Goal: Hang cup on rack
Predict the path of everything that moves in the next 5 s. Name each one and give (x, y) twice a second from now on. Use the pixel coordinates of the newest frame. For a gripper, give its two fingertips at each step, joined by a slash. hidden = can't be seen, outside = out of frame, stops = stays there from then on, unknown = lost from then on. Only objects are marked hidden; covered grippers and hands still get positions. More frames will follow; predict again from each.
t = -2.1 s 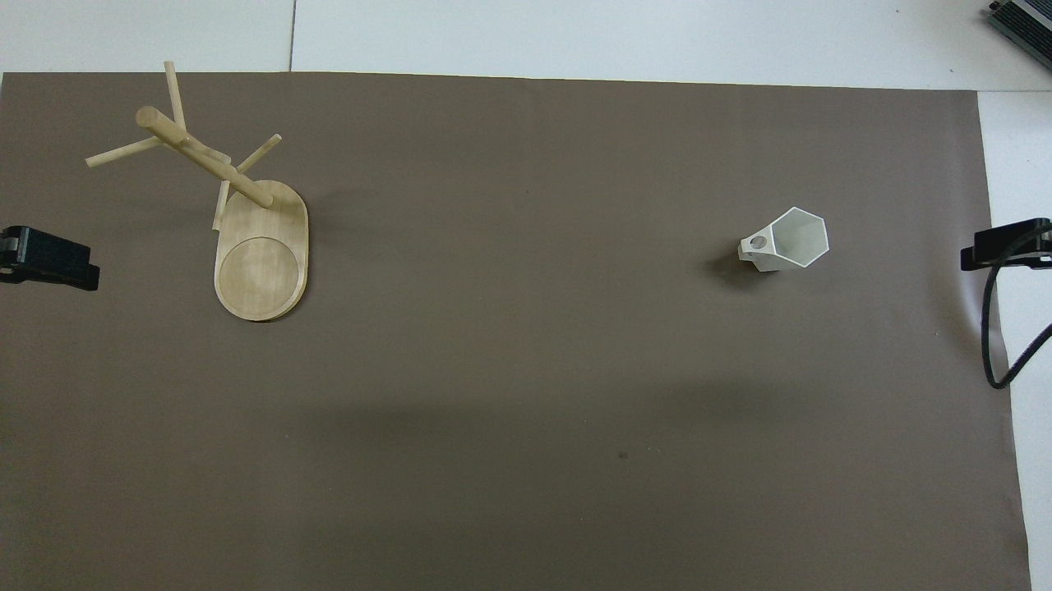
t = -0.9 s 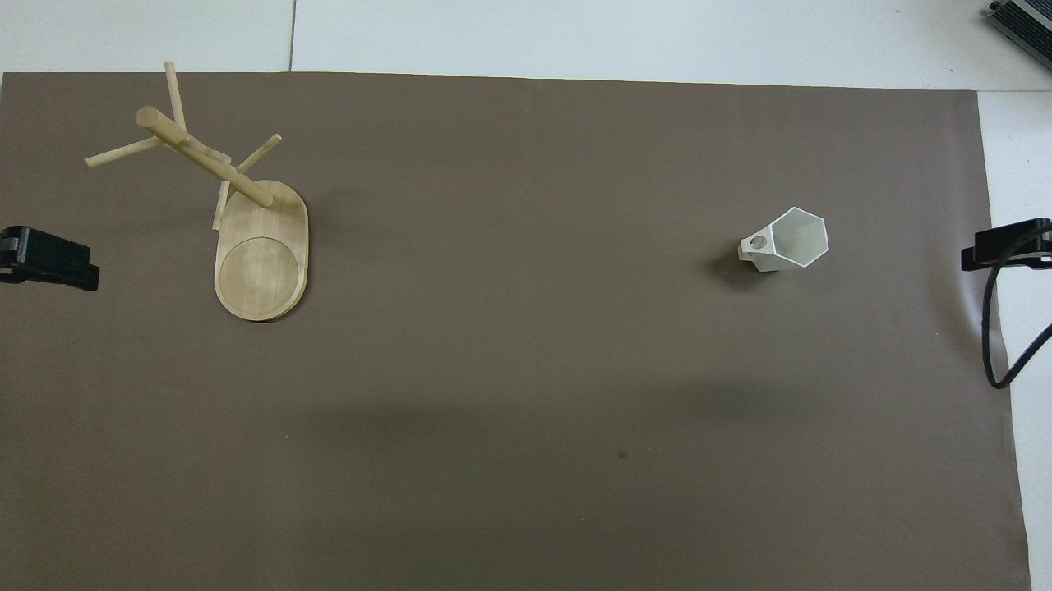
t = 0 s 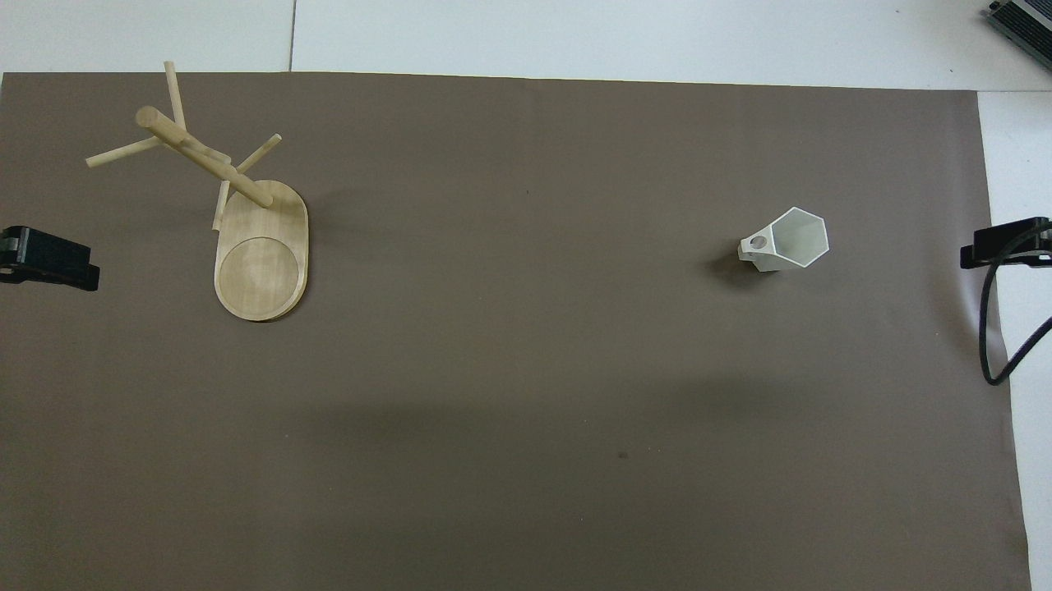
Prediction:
white hexagonal cup: (786, 241) (786, 241) (786, 241) (786, 241) (786, 241) (785, 241) (786, 239) (788, 229) (739, 208) (580, 208) (413, 212)
right gripper: (960, 258)/(965, 258) (959, 256)/(963, 256) (894, 252)/(899, 255) (825, 237)/(832, 244) (801, 229)/(807, 238) (796, 232)/(800, 241) (794, 236)/(794, 242) (799, 225)/(799, 231) (765, 206)/(767, 212) (610, 213)/(613, 216) (450, 222)/(453, 224)

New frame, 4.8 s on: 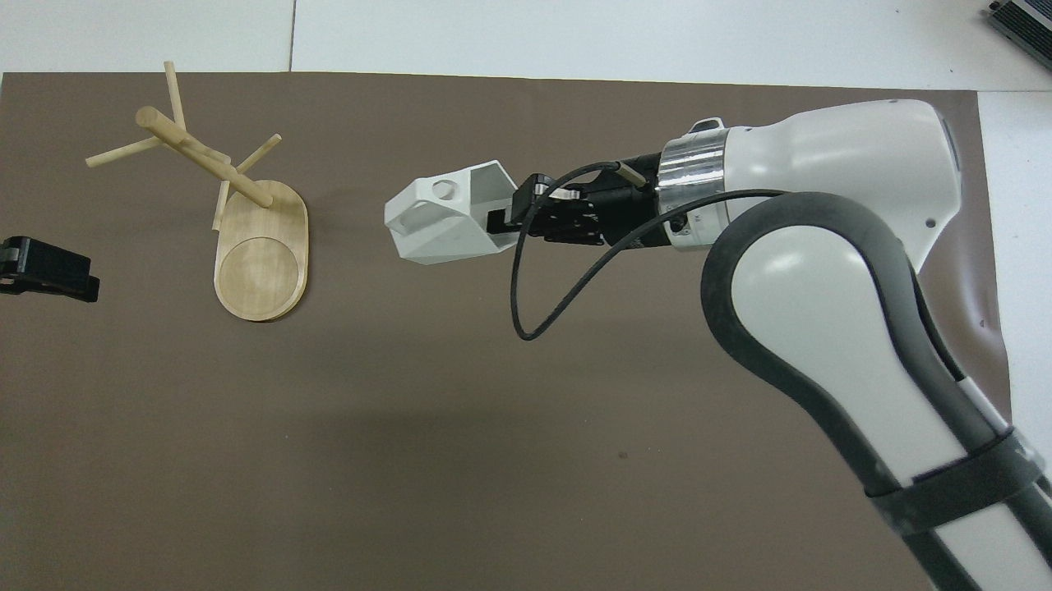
white hexagonal cup: (454, 213) (343, 209) (314, 219) (304, 224) (305, 226) (306, 228) (306, 228) (303, 233) (302, 233) (298, 226) (293, 211)
left gripper: (97, 289)/(95, 286) (104, 291)/(100, 295) (128, 217)/(94, 288) (164, 181)/(137, 284) (202, 172)/(195, 275) (226, 174)/(227, 273) (253, 183)/(272, 294) (263, 190)/(290, 294) (263, 192)/(291, 291) (257, 186)/(289, 285) (247, 186)/(289, 272)
right gripper: (488, 222)/(491, 223) (384, 222)/(387, 225) (353, 235)/(358, 236) (343, 241)/(348, 241) (345, 242)/(350, 242) (345, 243)/(350, 243) (345, 243)/(350, 243) (343, 248)/(348, 248) (340, 247)/(347, 248) (328, 228)/(360, 252) (333, 217)/(368, 247)

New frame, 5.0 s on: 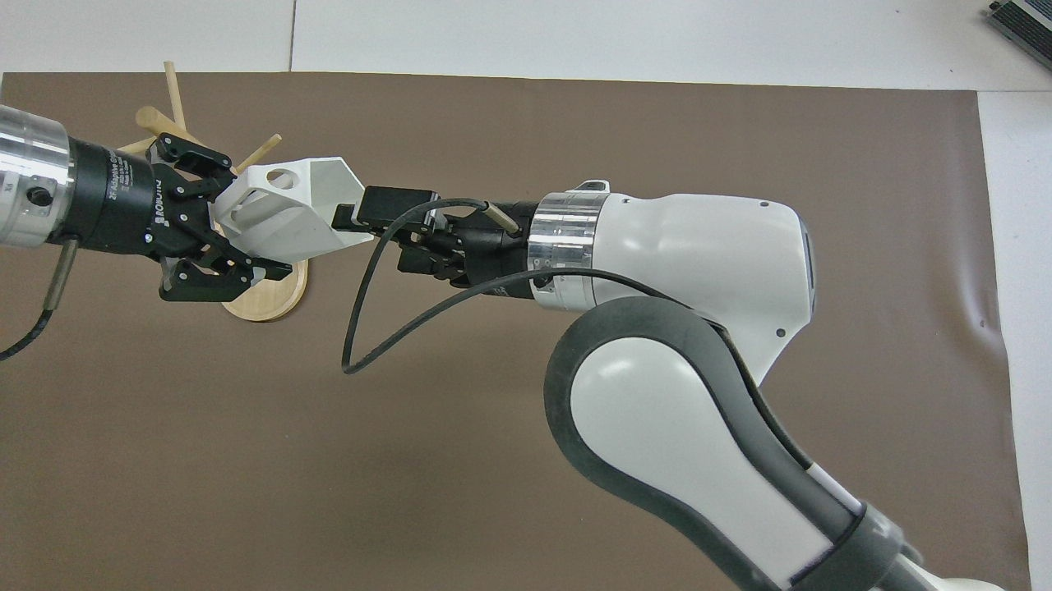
white hexagonal cup: (293, 210) (277, 205) (272, 202) (271, 188) (268, 180) (264, 176) (262, 174) (261, 173) (251, 171) (233, 173) (229, 174)
left gripper: (247, 186)/(289, 271) (249, 203)/(288, 263) (256, 213)/(292, 254) (268, 212)/(295, 236) (273, 209)/(296, 226) (270, 207)/(292, 222) (268, 205)/(290, 220) (267, 204)/(289, 219) (261, 202)/(281, 216) (249, 202)/(267, 215) (247, 202)/(265, 215)
right gripper: (334, 217)/(368, 246) (473, 186)/(502, 203) (602, 182)/(624, 191) (731, 208)/(745, 212) (792, 228)/(802, 228) (842, 252)/(851, 250) (881, 268)/(890, 265) (916, 262)/(924, 260) (934, 257)/(942, 255) stops

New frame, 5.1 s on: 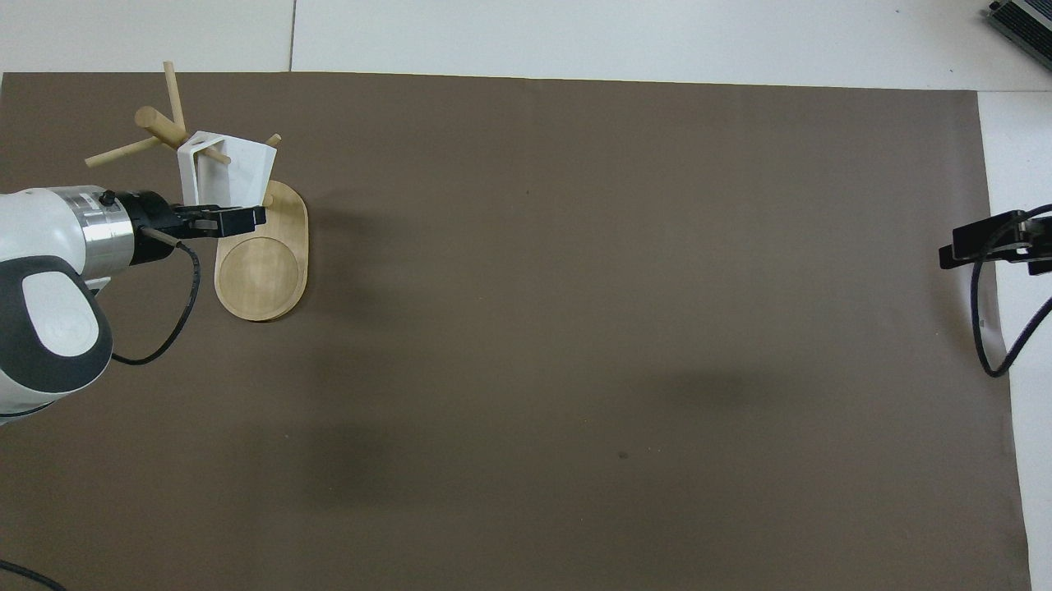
left gripper: (247, 202)/(265, 215) (246, 206)/(269, 222) (228, 225)/(246, 236) (182, 230)/(196, 299) (172, 249)/(147, 328) (168, 266)/(110, 332) (151, 306)/(122, 311) (113, 299)/(105, 296) (113, 277)/(106, 273) stops

